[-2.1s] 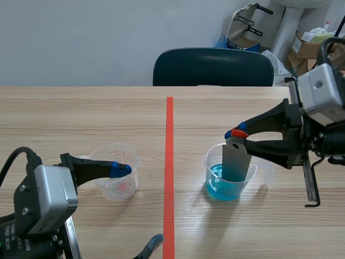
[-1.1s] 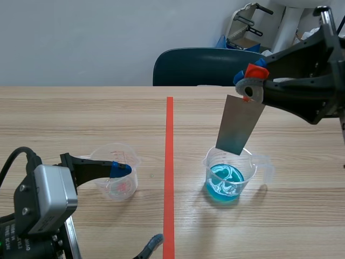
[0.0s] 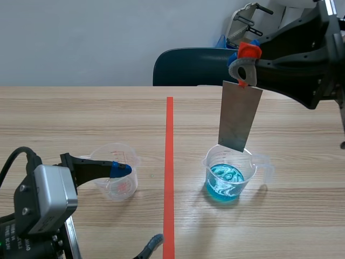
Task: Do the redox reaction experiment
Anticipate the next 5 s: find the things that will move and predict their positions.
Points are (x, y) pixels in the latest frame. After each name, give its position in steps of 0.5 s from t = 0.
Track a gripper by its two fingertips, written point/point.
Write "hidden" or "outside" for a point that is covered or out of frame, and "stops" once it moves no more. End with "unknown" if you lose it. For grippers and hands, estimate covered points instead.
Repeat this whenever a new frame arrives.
robot's left gripper: (128, 174)/(157, 233) (128, 174)/(157, 233) (128, 174)/(157, 233) (128, 174)/(157, 233) (128, 174)/(157, 233) (126, 172)/(156, 231) (126, 173)/(156, 230) (140, 174)/(140, 174) (179, 141)/(179, 141) (225, 138)/(225, 138) (226, 148)/(226, 148)
robot's right gripper: (239, 62)/(239, 61) (239, 62)/(239, 61) (239, 62)/(239, 61) (239, 64)/(239, 63) (239, 65)/(239, 64) (239, 65)/(239, 63) (239, 66)/(239, 65) (238, 70)/(238, 69) (235, 69)/(235, 67) stops

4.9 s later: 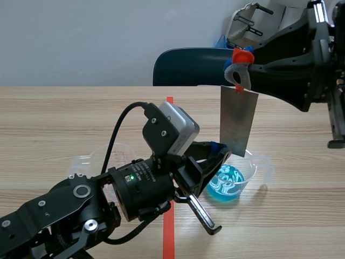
robot's left gripper: (225, 151)/(225, 151) (230, 143)/(230, 143) (224, 144)/(224, 144) (156, 143)/(156, 143) (97, 179)/(97, 179) (26, 184)/(27, 187) outside outside/(7, 246) stops

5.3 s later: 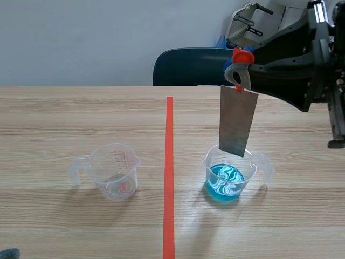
metal strip with red tape tab: (238, 110) (238, 110) (238, 110) (238, 110) (230, 98) (185, 90) (125, 93) (86, 107) (81, 112) stops
robot's right gripper: (234, 68)/(235, 66) (234, 68)/(235, 66) (234, 68)/(235, 66) (234, 68)/(235, 66) (233, 53)/(233, 52) (183, 40)/(183, 38) (98, 48)/(98, 47) (54, 63)/(54, 62) (48, 72)/(48, 70) stops

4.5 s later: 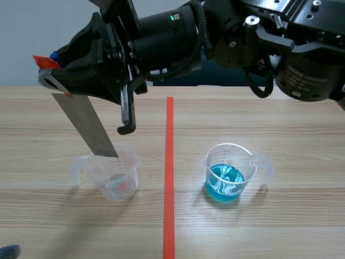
metal strip with red tape tab: (81, 115) (81, 114) (81, 114) (81, 114) (81, 114) (81, 115) (89, 126) (97, 144) (99, 155) (100, 160) (101, 166)
robot's right gripper: (48, 72)/(48, 71) (48, 72)/(48, 71) (48, 72)/(48, 71) (48, 72)/(48, 71) (48, 72)/(48, 71) (48, 72)/(48, 71) (69, 93)/(69, 92) (73, 110)/(73, 109) (81, 141)/(81, 140) stops

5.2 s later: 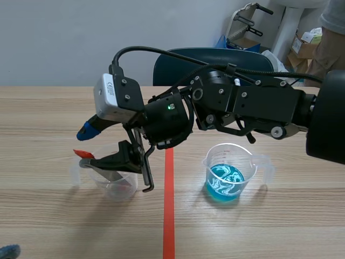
metal strip with red tape tab: (102, 168) (100, 179) (100, 179) (100, 179) (100, 179) (100, 179) (100, 179) (100, 179) (100, 179) (105, 179) (111, 179)
robot's left gripper: outside/(9, 244) outside/(9, 244) outside/(9, 244) outside/(9, 244) outside/(9, 244) outside/(9, 244) outside/(9, 244) outside/(9, 244) outside/(15, 222) (3, 117)/(43, 165) (48, 108)/(94, 148)
robot's right gripper: (84, 160)/(83, 132) (85, 181)/(82, 123) (85, 181)/(82, 123) (85, 181)/(81, 123) (84, 180)/(81, 123) (83, 180)/(81, 122) (78, 175)/(79, 117) (99, 171)/(106, 110) (181, 150)/(195, 99) (253, 141)/(277, 97) (269, 141)/(304, 98)

